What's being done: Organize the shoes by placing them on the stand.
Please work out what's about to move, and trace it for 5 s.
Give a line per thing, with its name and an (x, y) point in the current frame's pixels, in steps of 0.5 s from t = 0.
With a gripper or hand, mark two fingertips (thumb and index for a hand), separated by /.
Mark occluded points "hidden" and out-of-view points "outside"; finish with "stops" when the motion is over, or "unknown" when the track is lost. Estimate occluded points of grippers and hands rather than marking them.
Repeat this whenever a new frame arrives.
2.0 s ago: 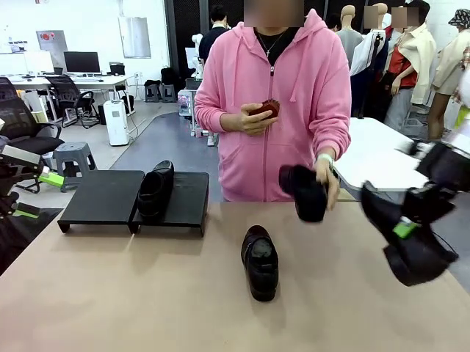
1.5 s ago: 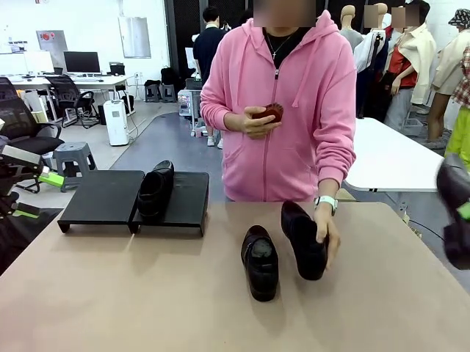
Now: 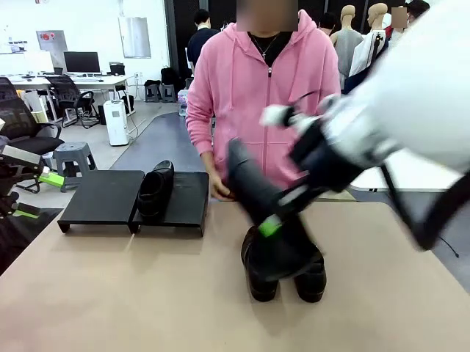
black leather shoe: (270, 213) (194, 252) (191, 296) (183, 296) (175, 297) (170, 298) stops
hand on the left: (229, 193)/(233, 199) outside outside outside outside outside (222, 203)/(218, 214) (220, 203)/(217, 214) (218, 204)/(215, 215) (220, 204)/(217, 215) (225, 205)/(222, 216)
hand on the right: outside outside outside outside outside (299, 205)/(304, 217) (306, 206)/(311, 217) (311, 206)/(315, 218) (312, 207)/(316, 219) (314, 208)/(318, 220) (318, 210)/(322, 222)
robot's left gripper: (61, 184)/(39, 210) (61, 184)/(39, 210) (61, 184)/(39, 210) (61, 184)/(39, 210) (61, 184)/(39, 210) (61, 184)/(39, 210) (61, 184)/(39, 210) (61, 184)/(39, 210) (61, 184)/(39, 210) (61, 184)/(39, 210) (133, 213)/(95, 225)
robot's right gripper: (269, 229)/(268, 230) (181, 266)/(179, 266) (174, 294)/(173, 294) (174, 275)/(160, 275) (194, 255)/(160, 250) (346, 225)/(318, 213) (468, 236)/(449, 211) (460, 233)/(440, 211) stops

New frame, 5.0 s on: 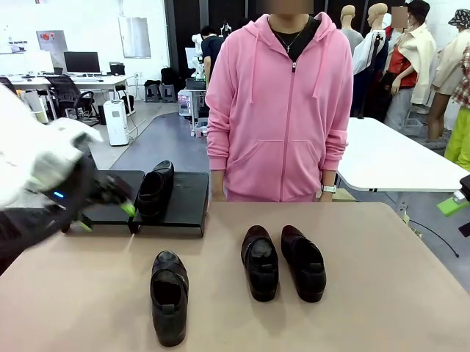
black leather shoe: (170, 298) (170, 298) (170, 298) (170, 298) (170, 298) (170, 298) (169, 299) (176, 298) (183, 275) (189, 247) (187, 210)
hand on the right: (318, 210)/(322, 222) (319, 212)/(323, 224) (318, 213)/(322, 224) (317, 213)/(321, 225) (318, 213)/(322, 225) (318, 213)/(322, 225) (315, 214)/(319, 226) (311, 215)/(316, 226) (310, 214)/(314, 226) stops
robot's left gripper: (133, 213)/(95, 225) (159, 264)/(117, 269) (176, 283)/(135, 287) (180, 301)/(140, 306) (174, 292)/(136, 301) (169, 298)/(143, 305) (158, 301)/(151, 303) (162, 302)/(160, 302) (175, 245)/(172, 245) (176, 240)/(174, 240) (173, 231)/(170, 231)

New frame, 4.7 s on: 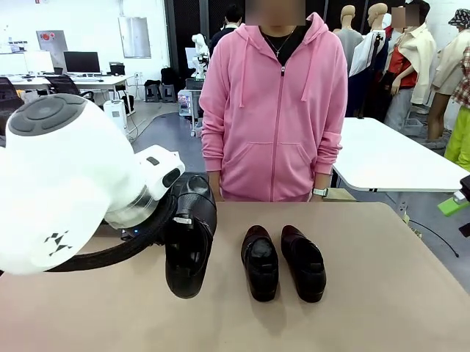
black leather shoe: (191, 235) (184, 193) (186, 179) (187, 182) (187, 186) (187, 190) stops
robot's left gripper: (177, 244)/(174, 245) (169, 199)/(167, 200) (177, 186)/(176, 187) (168, 183)/(167, 183) (178, 188)/(176, 189) (183, 188)/(173, 190) (189, 176)/(166, 179) (178, 186)/(142, 190) (119, 238)/(81, 249) stops

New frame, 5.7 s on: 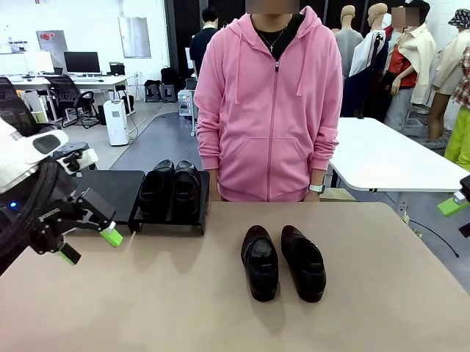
dark leather shoe: (260, 263) (260, 263) (260, 263) (260, 263) (260, 263) (260, 263) (260, 263) (259, 263) (257, 263) (261, 264) (270, 267)
robot's left gripper: (118, 243)/(81, 258) (122, 239)/(84, 251) (110, 238)/(70, 252) (114, 241)/(75, 254) stops
robot's right gripper: (462, 234)/(442, 212) (425, 232)/(402, 220) (274, 234)/(242, 244) (272, 231)/(238, 238) (278, 248)/(243, 241) (288, 261)/(254, 253) (288, 262)/(255, 254) (278, 264)/(262, 260) (271, 263)/(270, 263) (279, 259)/(278, 259) (296, 268)/(294, 268)

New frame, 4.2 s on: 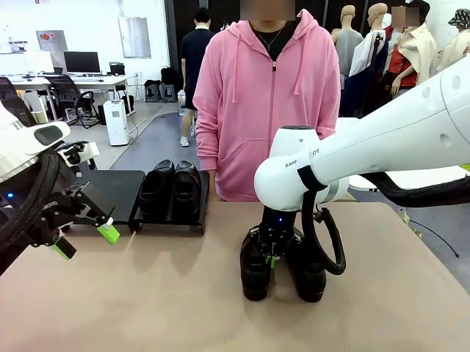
dark leather shoe: (256, 263) (264, 265) (273, 268) (211, 272) (172, 285) (160, 293) stops
robot's right gripper: (271, 263)/(270, 263) (287, 259)/(286, 259) (294, 270)/(292, 270) (225, 278)/(223, 278) (181, 287)/(180, 287) (171, 290)/(166, 289) (202, 267)/(177, 262) (340, 247)/(305, 243) (425, 241)/(398, 215) (422, 244)/(394, 219) (423, 244)/(395, 219)

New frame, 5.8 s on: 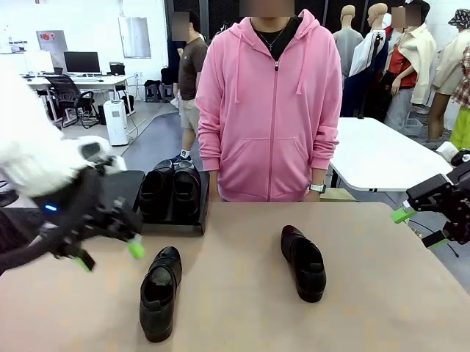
dark leather shoe: (160, 294) (160, 294) (160, 294) (160, 294) (161, 294) (163, 294) (169, 283) (156, 260) (82, 231) (3, 221) (0, 224)
robot's left gripper: (143, 257)/(99, 268) (202, 273)/(156, 280) (205, 271)/(163, 277) (201, 280)/(164, 286) (197, 293)/(168, 297) (187, 296)/(177, 298) (183, 293)/(182, 293) (179, 268)/(178, 268) (91, 222)/(89, 222) outside (7, 223)/(5, 223)

